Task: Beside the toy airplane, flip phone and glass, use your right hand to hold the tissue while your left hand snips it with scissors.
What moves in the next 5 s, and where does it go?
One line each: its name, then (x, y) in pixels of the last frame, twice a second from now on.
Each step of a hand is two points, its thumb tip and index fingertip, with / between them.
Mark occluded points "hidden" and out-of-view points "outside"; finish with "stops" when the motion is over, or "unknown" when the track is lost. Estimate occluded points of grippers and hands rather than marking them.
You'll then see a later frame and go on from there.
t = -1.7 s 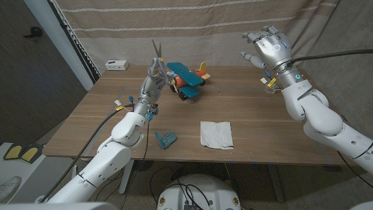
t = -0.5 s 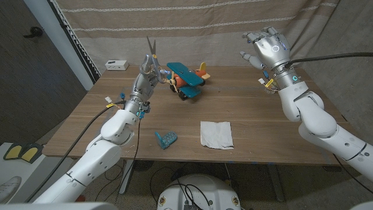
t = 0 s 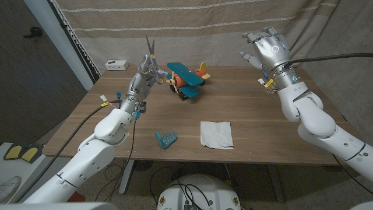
scissors with purple handles: (153, 62) (157, 66) (160, 69) (163, 72) (164, 74) (163, 75) (161, 75) (159, 75) (158, 75) (159, 76) (161, 77)
left robot hand: (146, 57)/(156, 67) (151, 60)/(158, 70) (155, 63)/(161, 74) (158, 66)/(164, 76) (160, 67)/(165, 78) (159, 68)/(165, 79) (156, 68)/(163, 79) (154, 68)/(161, 79) (153, 68)/(160, 79) (155, 69)/(161, 80) (156, 69)/(163, 81)
right robot hand: (240, 52)/(242, 36) (240, 52)/(242, 36) (240, 53)/(243, 36) (241, 53)/(243, 37) (242, 54)/(244, 37) (242, 56)/(245, 39) (240, 61)/(244, 42) (237, 66)/(243, 46) (235, 69)/(241, 51) (233, 74)/(238, 56) (230, 79)/(235, 60)

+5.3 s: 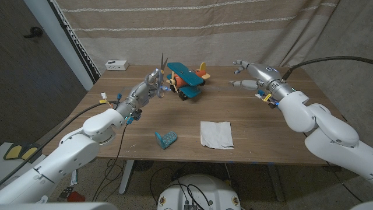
right robot hand: (228, 82)/(233, 63) (226, 90)/(229, 70) (224, 97)/(226, 77) (224, 103)/(225, 84) (225, 109)/(224, 90) (224, 113)/(223, 94) (224, 116)/(223, 97) (224, 119)/(222, 100) (224, 122)/(222, 103) (224, 126)/(221, 107) (224, 131)/(220, 112)

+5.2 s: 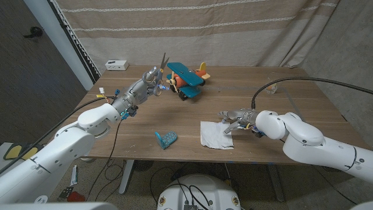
white tissue: (217, 135) (216, 134) (217, 136) (218, 139) (217, 139) (215, 137) (219, 139) (223, 140) (227, 139) stops
right robot hand: (224, 132)/(219, 114) (224, 134)/(217, 116) (225, 134)/(217, 117) (226, 132)/(216, 117) (226, 131)/(216, 117) (226, 130)/(217, 119) (225, 128)/(219, 124) (225, 126)/(222, 127) (230, 119)/(226, 119) (233, 116)/(229, 113) (229, 123)/(224, 115)

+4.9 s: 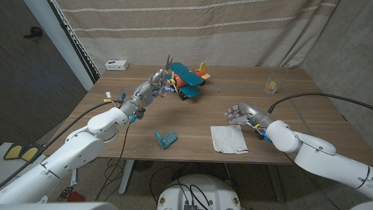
white tissue: (229, 139) (229, 139) (229, 139) (229, 139) (230, 139) (231, 136) (230, 135) (231, 134) (233, 127) (236, 117) (240, 107)
right robot hand: (230, 121)/(225, 114) (227, 127)/(223, 118) (229, 133)/(222, 120) (230, 138)/(221, 121) (231, 140)/(221, 121) (233, 136)/(221, 119) (231, 133)/(222, 123) (234, 130)/(227, 123) (236, 122)/(231, 115) (239, 113)/(236, 105) (243, 104)/(241, 95)

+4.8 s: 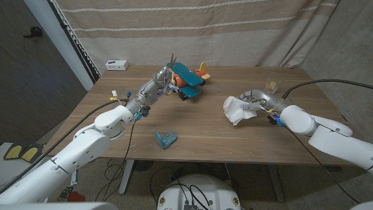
scissors with purple handles: (169, 75) (171, 75) (174, 75) (176, 75) (177, 75) (181, 74) (184, 74) (187, 74) (189, 75) (191, 76) (192, 77)
white tissue: (239, 110) (242, 101) (244, 93) (244, 87) (244, 81) (244, 76) (244, 70) (243, 66) (240, 63) (237, 63) (232, 64)
left robot hand: (166, 68)/(171, 80) (169, 67)/(173, 79) (171, 67)/(176, 79) (173, 67)/(177, 79) (174, 68)/(179, 79) (178, 67)/(182, 79) (181, 67)/(186, 79) (184, 67)/(189, 79) (187, 68)/(191, 80) stops
right robot hand: (242, 107)/(239, 99) (246, 99)/(243, 90) (248, 90)/(246, 82) (248, 84)/(247, 77) (248, 79)/(248, 73) (249, 73)/(247, 67) (250, 68)/(247, 62) (250, 63)/(247, 59) (247, 62)/(244, 58) (242, 61)/(239, 57) (238, 61)/(235, 57)

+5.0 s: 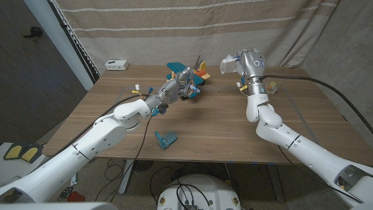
scissors with purple handles: (192, 77) (194, 78) (195, 78) (197, 78) (199, 79) (200, 79) (201, 79) (202, 79) (203, 80) stops
white tissue: (232, 64) (230, 63) (226, 62) (222, 61) (219, 60) stops
left robot hand: (189, 69)/(193, 82) (191, 70)/(195, 82) (193, 70)/(197, 82) (195, 71)/(199, 83) (196, 71)/(200, 83) (197, 71)/(201, 83) (198, 72)/(202, 83) (199, 72)/(203, 84) (199, 73)/(203, 85) stops
right robot hand: (238, 61)/(235, 57) (234, 61)/(231, 56) (230, 60)/(227, 55) (226, 60)/(223, 55) (221, 59)/(219, 54) stops

